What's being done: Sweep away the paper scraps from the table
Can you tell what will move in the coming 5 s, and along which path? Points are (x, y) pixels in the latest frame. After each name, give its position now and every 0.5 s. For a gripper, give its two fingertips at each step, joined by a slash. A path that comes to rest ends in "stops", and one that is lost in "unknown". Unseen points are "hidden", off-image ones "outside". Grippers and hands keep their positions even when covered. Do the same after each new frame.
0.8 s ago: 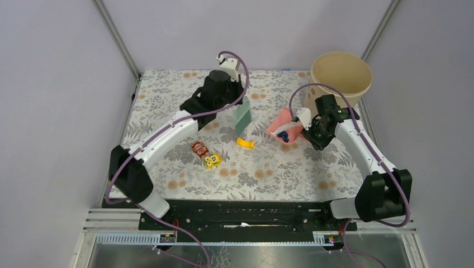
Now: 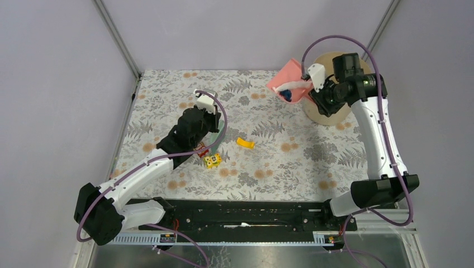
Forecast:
green hand brush: (218, 136) (218, 137) (220, 136) (226, 143) (233, 151) (240, 159) (243, 167) (245, 171) stops
pink dustpan: (292, 82) (334, 56) (359, 47) (343, 70) (321, 98) (299, 126) (290, 137) (285, 140) stops
blue paper scrap: (286, 94) (329, 68) (356, 63) hidden hidden hidden hidden hidden hidden hidden hidden
white paper scrap: (290, 86) (331, 59) (351, 57) hidden hidden hidden hidden hidden hidden hidden hidden
robot's left gripper: (218, 113)/(220, 113) (219, 113)/(221, 113) (220, 112)/(222, 113) (220, 112)/(222, 112) (222, 109)/(224, 109) (227, 132)/(228, 132) (231, 146)/(232, 145) (230, 151)/(230, 150) (229, 150)/(236, 147) (216, 139)/(237, 139) (204, 126)/(226, 134)
robot's right gripper: (321, 112)/(325, 108) (356, 92)/(363, 89) (392, 75)/(398, 69) (399, 67)/(402, 60) (400, 63)/(406, 56) (336, 139)/(340, 134) (318, 171)/(321, 167) (303, 163)/(307, 161) (295, 163)/(307, 155) (289, 153)/(305, 143) (289, 128)/(308, 121)

